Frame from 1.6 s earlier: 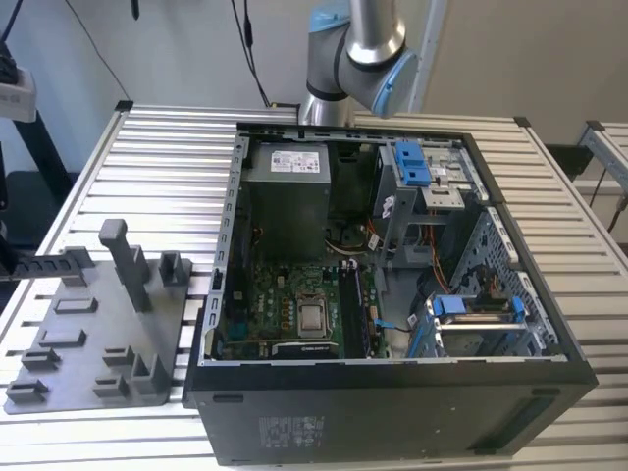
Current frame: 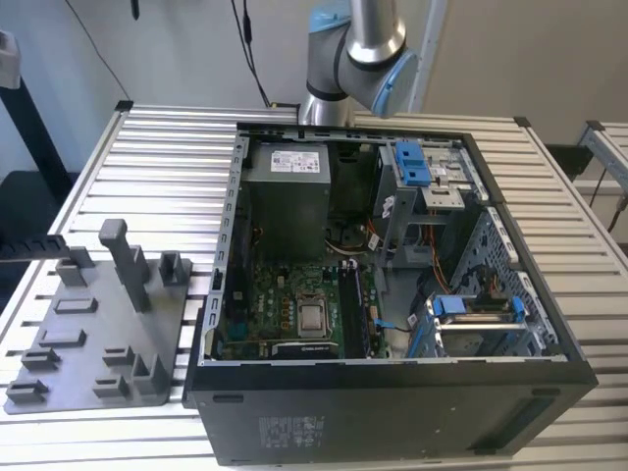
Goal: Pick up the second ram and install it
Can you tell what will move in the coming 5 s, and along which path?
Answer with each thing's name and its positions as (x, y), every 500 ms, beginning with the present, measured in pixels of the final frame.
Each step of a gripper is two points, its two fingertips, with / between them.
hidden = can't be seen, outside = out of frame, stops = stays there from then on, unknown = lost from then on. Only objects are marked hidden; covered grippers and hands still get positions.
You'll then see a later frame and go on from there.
RAM stick: (0, 249) (0, 245) (0, 242) (0, 238) (0, 235) (0, 234) (0, 227) (0, 216) (0, 207) stops

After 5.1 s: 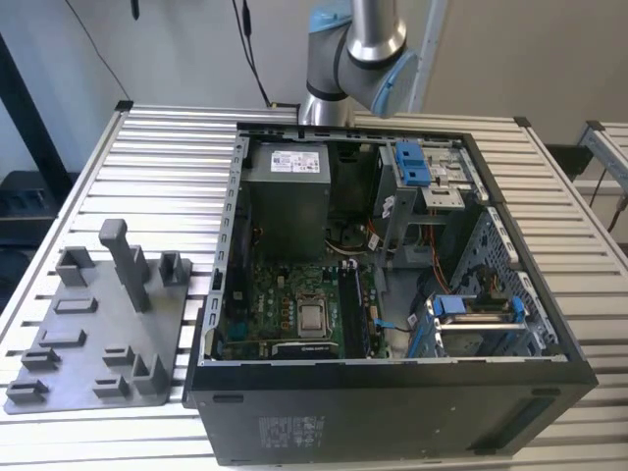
RAM stick: (0, 206) (3, 206) (6, 206) (9, 206) (16, 206) (29, 206) (43, 206) (58, 206) (72, 206) (85, 206) (98, 206)
black robot gripper: outside outside outside outside (9, 209)/(13, 203) (22, 209)/(26, 203) (36, 209)/(40, 203) (50, 209)/(54, 203) (63, 209)/(67, 203) (76, 209)/(79, 203) (88, 209)/(92, 203)

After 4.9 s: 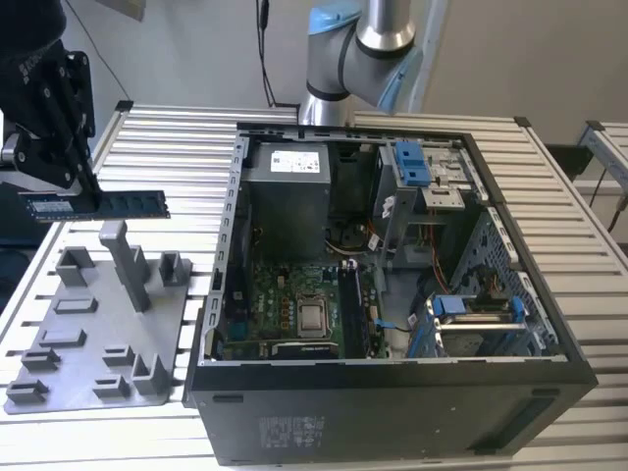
RAM stick: (95, 206) (107, 206) (119, 205) (132, 205) (144, 205) (155, 205) (167, 205) (178, 206) (189, 206) (200, 206) (211, 206)
black robot gripper: (85, 209)/(89, 203) (97, 209)/(101, 203) (109, 209)/(113, 203) (122, 209)/(126, 203) (134, 209)/(138, 203) (146, 209)/(150, 203) (158, 209)/(161, 203) (170, 209)/(173, 203) (181, 209)/(184, 203) (192, 209)/(194, 203) (203, 210)/(205, 203)

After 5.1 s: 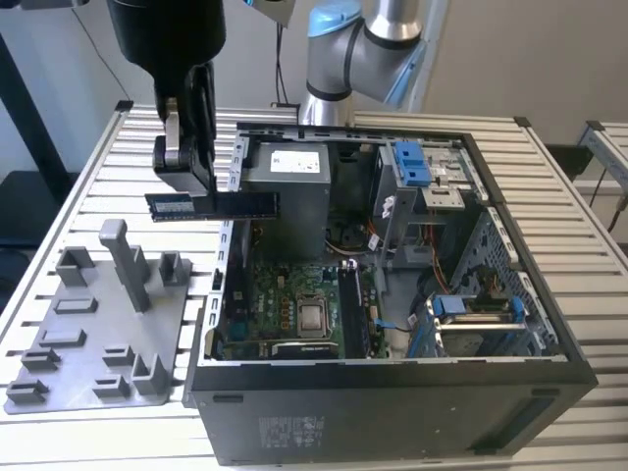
RAM stick: (213, 206) (224, 206) (234, 206) (245, 206) (256, 206) (267, 206) (278, 206) (287, 206) (294, 206) (301, 206) (309, 206)
black robot gripper: (205, 210)/(207, 203) (216, 210)/(218, 203) (226, 210)/(228, 203) (238, 210)/(239, 203) (250, 210)/(251, 203) (261, 210)/(262, 203) (273, 210)/(273, 203) (282, 210)/(282, 203) (290, 210)/(290, 204) (298, 211)/(298, 204) (306, 211)/(306, 204)

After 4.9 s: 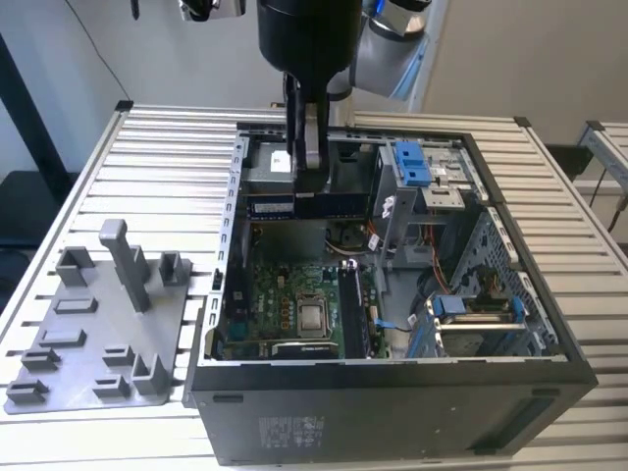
RAM stick: (307, 206) (316, 207) (325, 209) (335, 210) (346, 211) (358, 213) (361, 211) (363, 209) (364, 207) (367, 203) (370, 199)
black robot gripper: (304, 211)/(304, 204) (313, 212)/(313, 205) (322, 214)/(322, 207) (332, 215)/(331, 208) (345, 216)/(344, 209) (358, 217)/(357, 210) (361, 215)/(360, 208) (363, 213)/(362, 206) (364, 211)/(363, 204) (367, 206)/(366, 200) (370, 202)/(369, 196)

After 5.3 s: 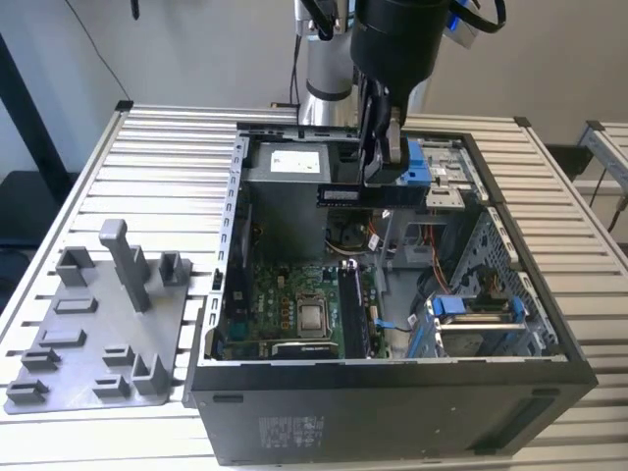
RAM stick: (372, 196) (369, 183) (367, 175) (369, 168) stops
black robot gripper: (372, 199)/(371, 193) (369, 186)/(368, 180) (368, 178)/(367, 172) (369, 170)/(368, 164) stops

